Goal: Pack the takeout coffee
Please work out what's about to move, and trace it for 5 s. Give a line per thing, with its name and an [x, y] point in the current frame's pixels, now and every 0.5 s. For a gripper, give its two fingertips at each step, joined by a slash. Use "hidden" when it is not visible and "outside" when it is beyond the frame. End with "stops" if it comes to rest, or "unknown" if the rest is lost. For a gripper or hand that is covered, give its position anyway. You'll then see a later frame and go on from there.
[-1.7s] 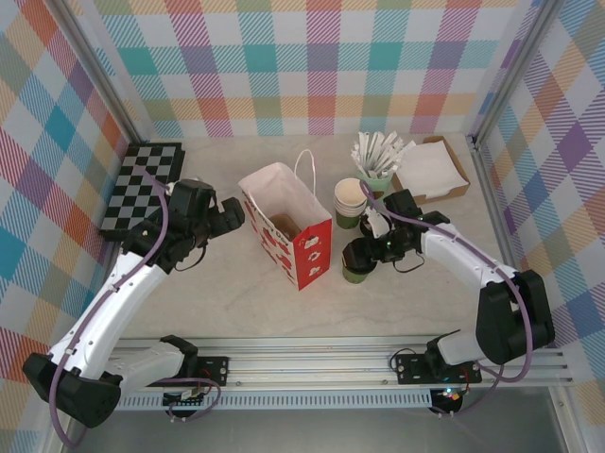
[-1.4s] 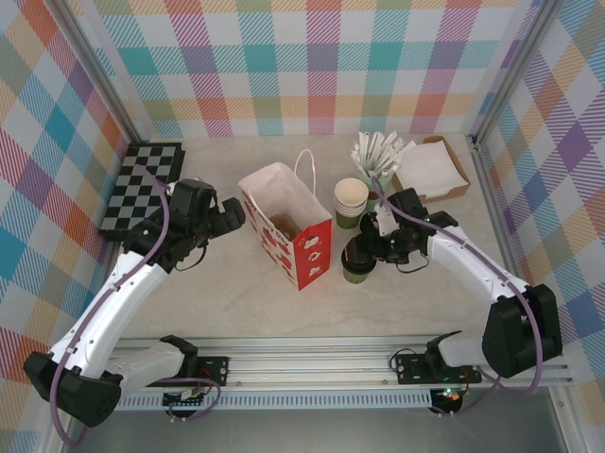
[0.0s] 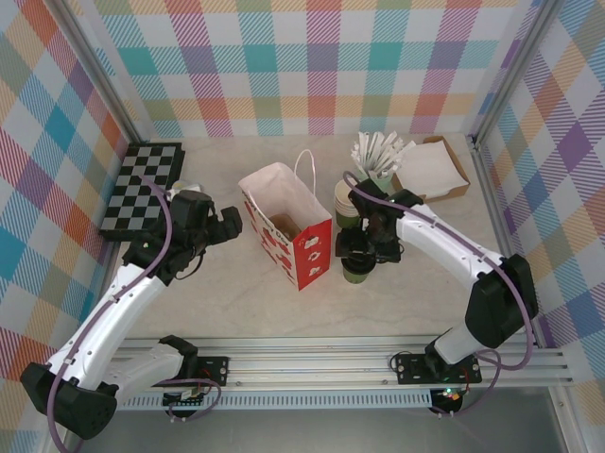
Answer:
green paper cup: [357, 266] [358, 267] [358, 267] [358, 267] [360, 267] [361, 265] [367, 257] [370, 230] [352, 204] [319, 198] [285, 202]
black cup lid: [358, 260] [359, 260] [360, 260] [360, 260] [361, 261] [364, 260] [370, 252] [376, 226] [359, 199] [326, 193] [290, 196]
robot's left gripper: [194, 226]/[231, 216] [195, 228]/[231, 219] [194, 228]/[231, 219] [195, 230]/[232, 222] [195, 231]/[232, 221] [195, 232]/[231, 221] [179, 231]/[214, 213] [181, 197]/[213, 178] [206, 181]/[236, 163] [208, 187]/[241, 171] [232, 205]/[249, 197]
robot's right gripper: [343, 255]/[379, 259] [341, 257]/[376, 260] [342, 261]/[378, 262] [342, 261]/[377, 262] [343, 261]/[377, 263] [347, 264]/[377, 264] [352, 259]/[382, 257] [359, 235]/[391, 230] [352, 200]/[386, 193] [304, 209]/[334, 196] [277, 207]/[308, 193]

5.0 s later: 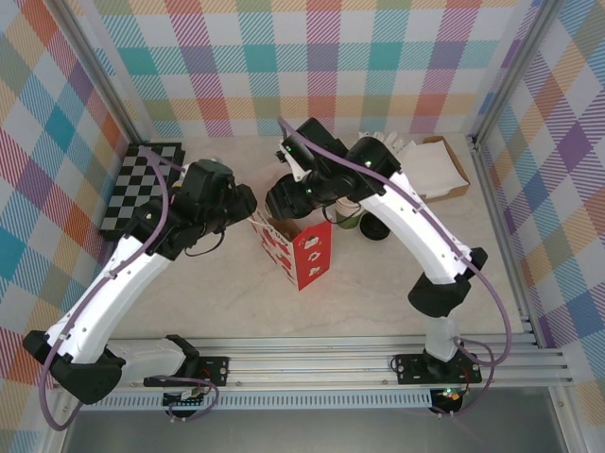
red and white paper bag: [287, 224] [287, 226] [287, 226] [297, 231] [307, 236] stops
green paper cup: [285, 202] [278, 206] [281, 215] [293, 223] [306, 231] [308, 233] [308, 234] [308, 234] hidden hidden hidden
black cup lid: [290, 196] [282, 200] [283, 208] [293, 215] [304, 222] [306, 224] [306, 224] [306, 225] [307, 232] [307, 241] hidden
brown cardboard cup carrier: [287, 234] [287, 235] [287, 236] hidden hidden hidden hidden hidden hidden [305, 245] [306, 245]
robot's left gripper: [233, 205]/[249, 198] [242, 211]/[243, 210] [244, 214]/[245, 214] [266, 218]/[267, 218] [210, 205]/[245, 192] [252, 181]/[277, 184] [268, 181]/[285, 188] [278, 188]/[282, 190] [281, 188]/[282, 188] [286, 188]/[286, 188] [287, 188]/[288, 188]
robot's right gripper: [277, 206]/[307, 193] [270, 210]/[300, 199] [273, 216]/[303, 206] [291, 228]/[321, 217] [301, 235]/[331, 222] [301, 236]/[330, 223] [303, 238]/[332, 224] [301, 236]/[330, 223] [305, 248]/[332, 234] [310, 261]/[336, 245] [311, 263]/[336, 249]

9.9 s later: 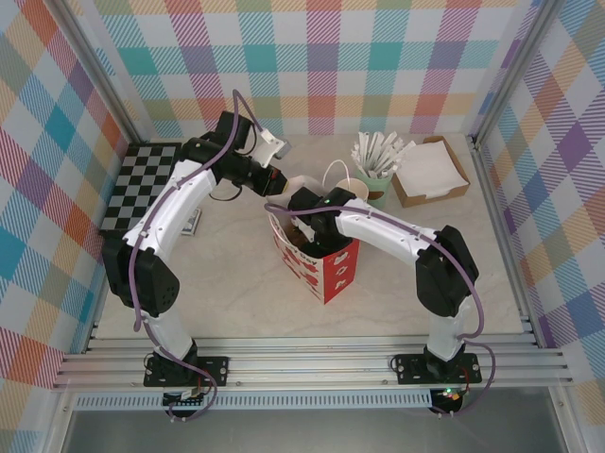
robot's right gripper: [312, 269]/[334, 254] [317, 257]/[340, 240] [325, 260]/[346, 243] [323, 261]/[345, 244] [318, 265]/[341, 250] [318, 267]/[341, 252] [319, 268]/[341, 253] [319, 268]/[341, 253] [319, 269]/[341, 254] [312, 266]/[334, 252] [305, 261]/[327, 247]

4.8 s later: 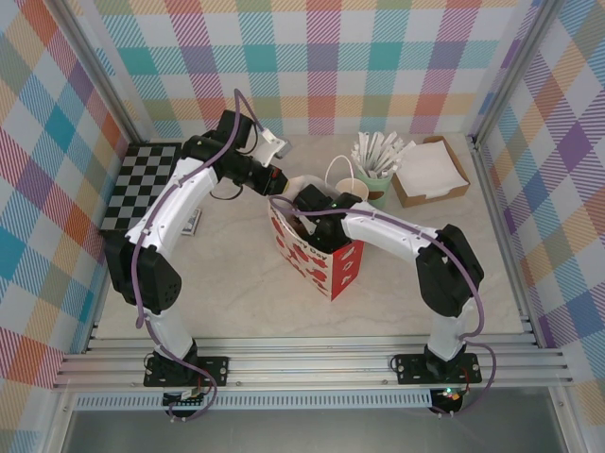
red and white paper bag: [317, 235] [317, 235] [317, 235] [320, 238] [323, 239] [321, 236] [319, 233] [316, 230] [319, 232] [325, 234] [332, 234]
black cup lid: hidden hidden hidden hidden hidden hidden hidden hidden [308, 217] [309, 208] [310, 196]
robot's left gripper: [288, 187]/[288, 188] [288, 187]/[288, 188] [288, 187]/[288, 188] [288, 190]/[289, 190] [290, 188]/[290, 189] [286, 183]/[286, 183] [284, 178]/[284, 178] [284, 172]/[285, 172] [280, 174]/[280, 175] [285, 181]/[285, 181] [289, 181]/[289, 181]
robot's right gripper: [307, 262]/[329, 248] [301, 259]/[322, 246] [300, 258]/[321, 245] [306, 265]/[328, 252] [308, 265]/[330, 252] [306, 260]/[328, 247] [303, 255]/[325, 242] [295, 245]/[317, 232] [295, 235]/[318, 221] [292, 218]/[316, 203] [293, 200]/[319, 185]

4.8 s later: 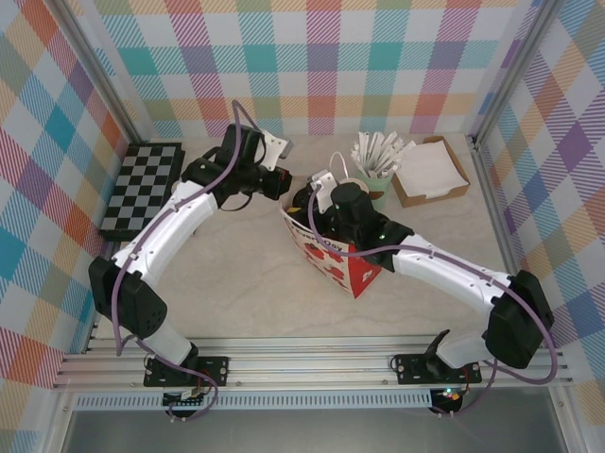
red and white paper bag: [331, 235] [334, 233] [329, 234] [307, 227] [302, 225] stops
green paper cup: [307, 215] [310, 203] [320, 178] [324, 176] [320, 180] [314, 184] [310, 184] [314, 185] [315, 192] stops
black cup lid: [309, 201] [311, 189] [322, 163] [326, 161] [322, 164] [317, 167] [314, 166] [318, 168] [324, 182] [327, 187] [325, 189]
robot's left gripper: [288, 180]/[288, 181] [289, 179]/[289, 179] [280, 186]/[280, 186] [269, 170]/[281, 174] [258, 172]/[283, 195] [299, 170]/[320, 207] [309, 172]/[326, 205] [316, 183]/[323, 198] [316, 197]/[321, 212] stops
robot's right gripper: [293, 208]/[318, 194] [293, 194]/[319, 180] [301, 165]/[329, 152] [305, 168]/[330, 153] [305, 177]/[329, 163] [293, 178]/[314, 165] [290, 177]/[309, 164] [295, 179]/[316, 166] [318, 189]/[347, 179] [311, 189]/[342, 186] [305, 191]/[333, 193]

